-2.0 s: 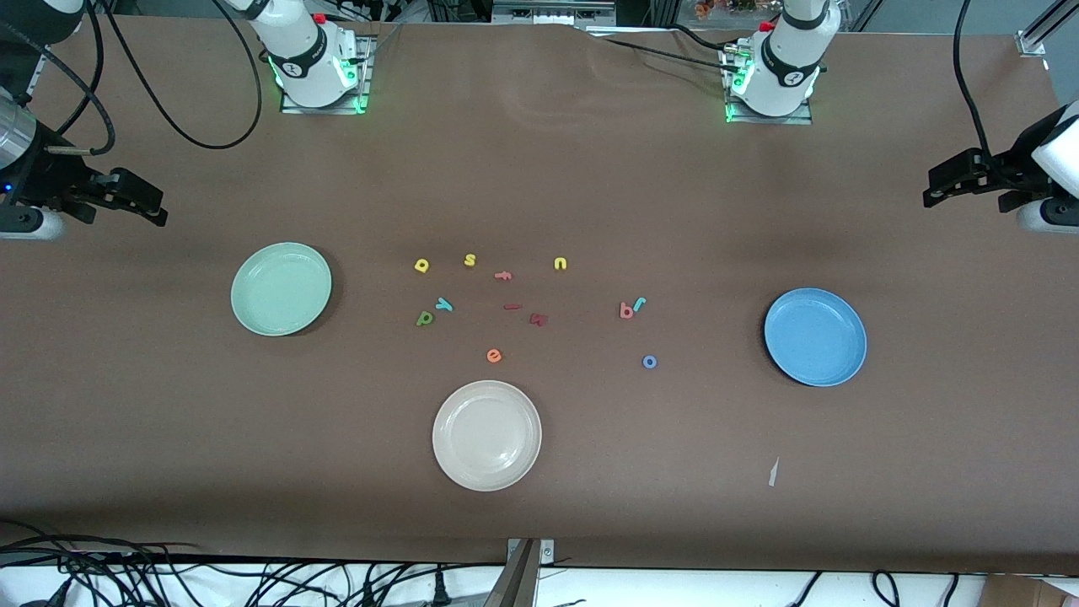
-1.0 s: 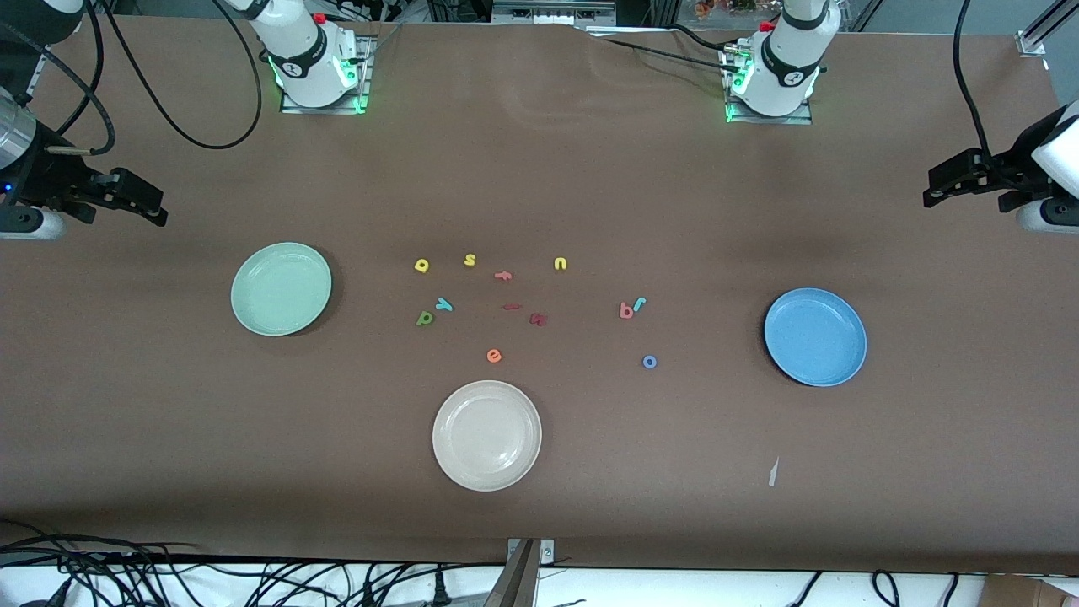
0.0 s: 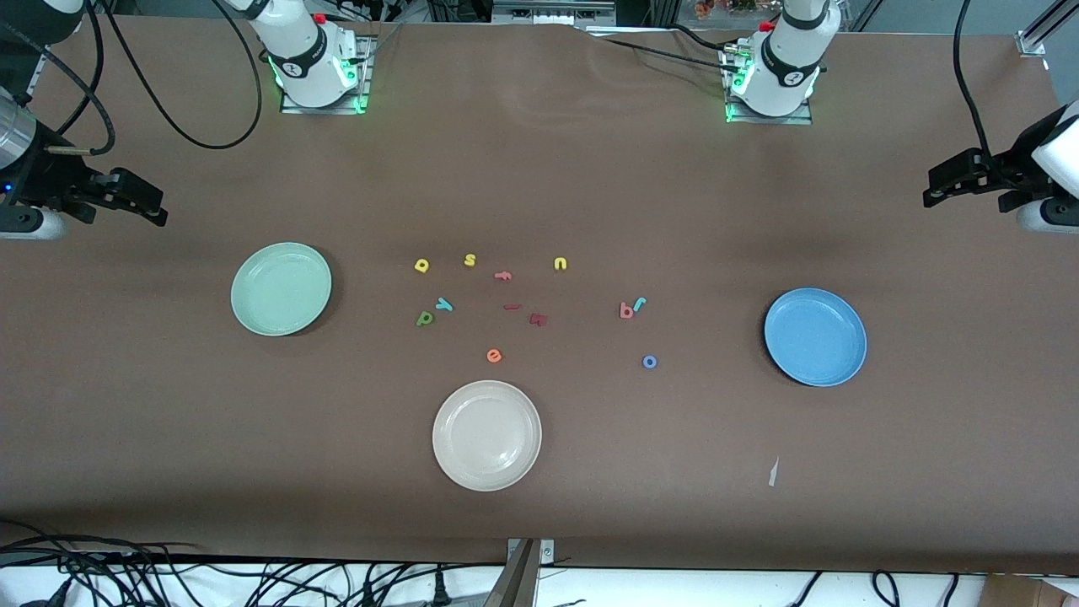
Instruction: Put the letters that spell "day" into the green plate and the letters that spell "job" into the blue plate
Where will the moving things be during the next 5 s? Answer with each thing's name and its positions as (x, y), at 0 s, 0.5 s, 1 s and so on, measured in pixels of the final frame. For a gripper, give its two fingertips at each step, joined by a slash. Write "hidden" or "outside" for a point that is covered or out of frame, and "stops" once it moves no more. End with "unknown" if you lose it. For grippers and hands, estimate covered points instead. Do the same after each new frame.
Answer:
robot's right gripper: (95, 217)/(161, 220) (95, 217)/(161, 220) (95, 217)/(161, 220) (95, 217)/(161, 220) (95, 217)/(161, 220) (95, 217)/(161, 220) (98, 216)/(164, 219) (152, 207)/(212, 207) (226, 242)/(281, 245) (312, 260)/(359, 270) (396, 254)/(433, 274)

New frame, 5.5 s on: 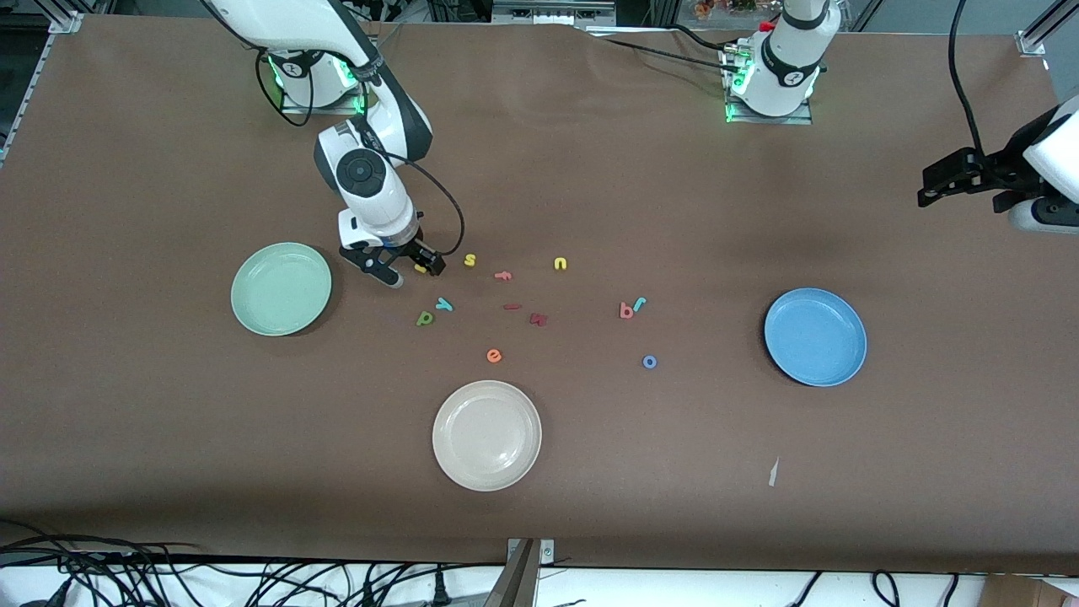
yellow letter d: (421, 265) (415, 268) (409, 271) (372, 275) (328, 280) hidden (312, 283) stops
robot's left gripper: (922, 199)/(992, 205) (917, 198)/(987, 205) (907, 196)/(975, 204) (845, 211)/(909, 225) (763, 248)/(818, 265) (690, 262)/(738, 282) (661, 266)/(703, 286) (634, 278)/(673, 300) (625, 281)/(661, 301) (627, 287)/(653, 302) (627, 295)/(645, 304)
robot's right gripper: (400, 253)/(432, 272) (407, 258)/(432, 274) (411, 267)/(422, 273) (322, 277)/(335, 281) (304, 280)/(321, 283) (303, 279)/(348, 287) (374, 292)/(414, 313) (402, 307)/(433, 322) (415, 308)/(441, 320) (413, 313)/(437, 322) (417, 320)/(428, 324)

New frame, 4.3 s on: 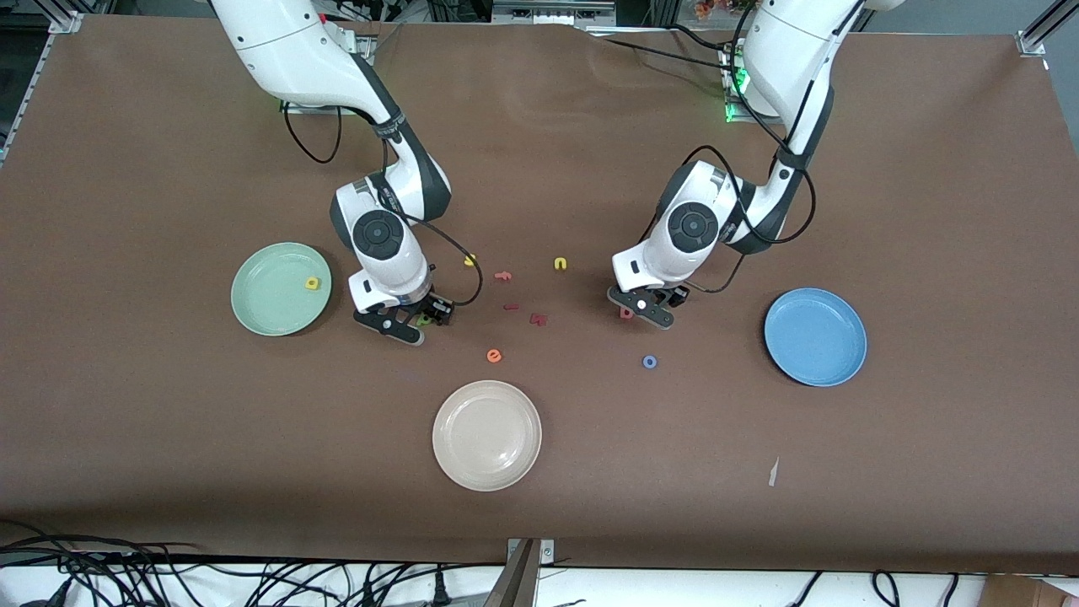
green letter a: (425, 317) (423, 317) (397, 320) (305, 306) (263, 292) hidden (263, 292) stops
robot's left gripper: (626, 283)/(656, 299) (631, 294)/(648, 304) (628, 296)/(644, 305) (643, 309)/(649, 313) (716, 318)/(723, 321) (782, 316)/(788, 320) (772, 311)/(799, 326) (701, 301)/(727, 315) (631, 292)/(657, 301) (615, 305)/(640, 310) (607, 306)/(633, 311)
robot's right gripper: (412, 311)/(438, 321) (419, 317)/(430, 321) (393, 318)/(405, 322) (302, 300)/(315, 301) (264, 285)/(290, 286) (313, 285)/(359, 291) (376, 293)/(419, 304) (408, 296)/(445, 307) (416, 296)/(452, 306) (420, 300)/(456, 310) (432, 303)/(452, 308)

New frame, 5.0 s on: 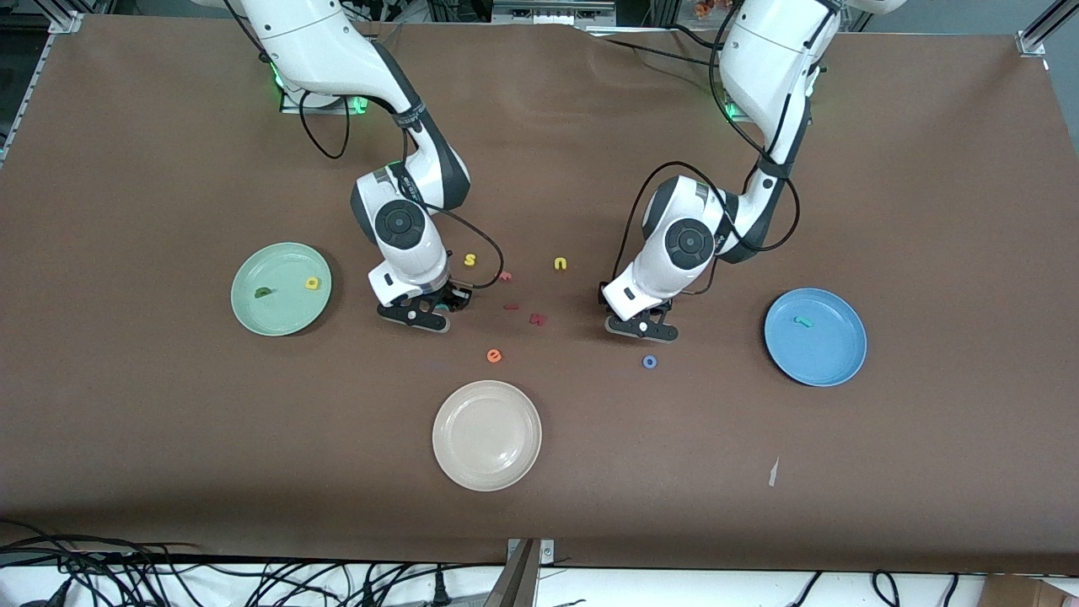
robot's left gripper: (607, 306)/(633, 311) (612, 309)/(630, 312) (617, 312)/(629, 315) (703, 337)/(716, 342) (767, 334)/(779, 341) (775, 329)/(799, 346) (726, 326)/(750, 342) (632, 331)/(658, 345) (638, 349)/(662, 363) stops
robot's right gripper: (431, 303)/(452, 308) (433, 315)/(449, 319) (358, 306)/(376, 309) (284, 282)/(302, 283) (267, 285)/(304, 284) (244, 282)/(295, 281) (163, 297)/(228, 297) (143, 259)/(212, 258) (132, 221)/(200, 219) (132, 220)/(195, 213) (120, 174)/(185, 169)

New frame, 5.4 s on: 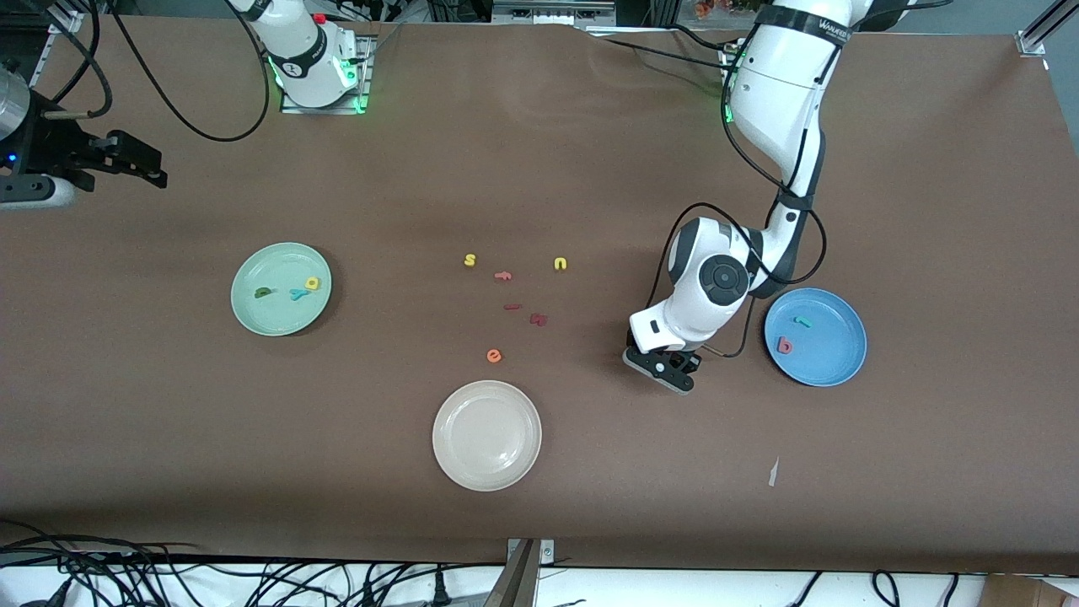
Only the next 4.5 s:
robot's left gripper: (636, 355)/(659, 369) (638, 359)/(656, 370) (642, 362)/(654, 369) (687, 357)/(699, 364) (770, 333)/(782, 340) (790, 317)/(817, 333) (815, 286)/(859, 309) (848, 234)/(899, 263) (912, 151)/(980, 181) (911, 154)/(984, 173)
robot's right gripper: (96, 184)/(163, 181) (96, 194)/(161, 191) (79, 223)/(146, 222) (80, 212)/(147, 212) stops

